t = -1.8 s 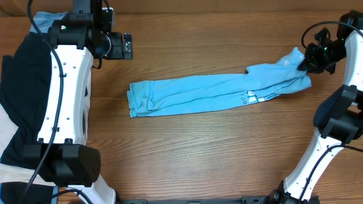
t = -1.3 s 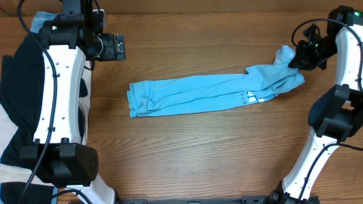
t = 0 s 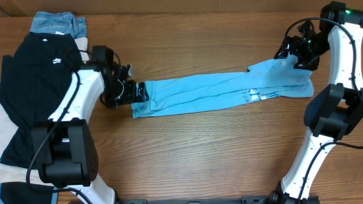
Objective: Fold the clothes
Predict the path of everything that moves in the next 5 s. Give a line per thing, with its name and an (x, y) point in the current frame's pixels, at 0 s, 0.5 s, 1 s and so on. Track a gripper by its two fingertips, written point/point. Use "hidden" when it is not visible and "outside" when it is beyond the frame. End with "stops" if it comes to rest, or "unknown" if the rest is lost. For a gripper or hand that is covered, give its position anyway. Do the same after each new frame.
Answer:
light blue t-shirt: (224, 90) (224, 90) (226, 90) (204, 93) (184, 87) (199, 88) (205, 88) (204, 88) (204, 88) (210, 87) (219, 85)
robot's left gripper: (125, 102)/(148, 99) (133, 106)/(152, 102) (143, 105)/(145, 105) (119, 107)/(120, 107) (104, 75)/(105, 74) (162, 74)/(162, 74) (174, 86)/(184, 88) (191, 80)/(202, 82) (157, 59)/(174, 60) (130, 56)/(148, 55) (123, 56)/(141, 57)
robot's right gripper: (275, 58)/(293, 66) (272, 58)/(291, 66) (272, 58)/(291, 66) (271, 59)/(290, 67) (269, 59)/(288, 67) (269, 59)/(288, 67) (269, 59)/(288, 67) (269, 59)/(288, 67) (262, 72)/(280, 80) (249, 88)/(256, 91) (266, 89)/(267, 90)

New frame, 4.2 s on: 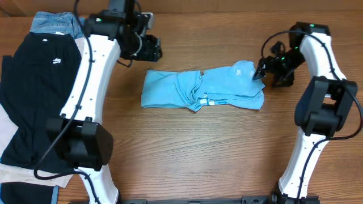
light blue t-shirt: (204, 88) (213, 86) (223, 84) (219, 84) (206, 86) (205, 88) (205, 90) stops
robot's left gripper: (143, 54)/(161, 55) (127, 56)/(145, 56) (113, 57)/(133, 57) (93, 59)/(113, 58) (92, 59)/(114, 57) (94, 58)/(115, 56) (99, 63)/(120, 62) (99, 65)/(121, 63) (99, 67)/(122, 65) (101, 72)/(125, 69) (93, 74)/(118, 69)
robot's right gripper: (253, 80)/(270, 86) (252, 89)/(253, 90) (282, 79)/(283, 80) (236, 72)/(237, 72) (188, 86)/(201, 84) (196, 83)/(211, 82) (195, 79)/(202, 78) (180, 88)/(185, 86) (203, 67)/(219, 66) (216, 66)/(233, 66) (172, 88)/(190, 82)

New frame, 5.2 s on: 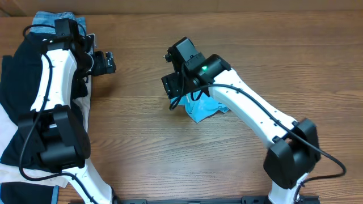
light blue t-shirt: (205, 92) (205, 92) (205, 92) (205, 92) (204, 91) (218, 91) (237, 90) (248, 89) (248, 89) (251, 86) (271, 72)
robot's right gripper: (168, 90)/(186, 83) (171, 92)/(190, 86) (170, 94)/(187, 90) (179, 88)/(196, 84) (184, 89)/(194, 87) (201, 87)/(217, 83) (227, 79)/(246, 79) (258, 55)/(258, 55) (255, 78)/(255, 78) (249, 85)/(249, 85) (269, 66)/(269, 66)

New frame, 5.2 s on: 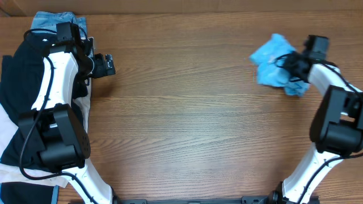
light blue t-shirt: (279, 66) (290, 67) (301, 67) (310, 68) (311, 68) (312, 68) (315, 70) (316, 71) (316, 71) (319, 70) (326, 69)
robot's right gripper: (294, 65)/(294, 65) (344, 59)/(345, 62) (321, 66)/(325, 71) (329, 69)/(331, 70) (326, 68)/(326, 68) (331, 67)/(331, 67) (329, 54)/(338, 60) (278, 53)/(288, 56) (271, 66)/(281, 68) (280, 66)/(290, 68) (302, 52)/(312, 55)

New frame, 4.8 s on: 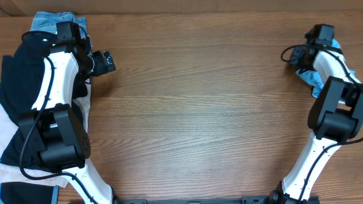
robot's right gripper: (294, 58)/(305, 61) (299, 49)/(315, 55) (347, 52)/(347, 52) (336, 62)/(336, 62) (331, 55)/(332, 56) (326, 33)/(345, 49) (319, 11)/(342, 31) (273, 12)/(290, 33) (282, 7)/(313, 4) (291, 40)/(332, 28) (258, 111)/(288, 100)

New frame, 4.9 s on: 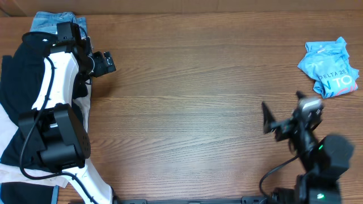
robot's left gripper: (91, 78)/(114, 68) (91, 78)/(114, 68) (91, 78)/(114, 68) (91, 78)/(114, 68) (87, 73)/(111, 63) (65, 31)/(104, 31) (85, 86)/(121, 91) (101, 109)/(133, 116) (106, 114)/(137, 121) (108, 118)/(138, 124) (108, 117)/(138, 124)
robot's right gripper: (262, 104)/(294, 93) (252, 121)/(280, 112) (256, 120)/(287, 111) stops

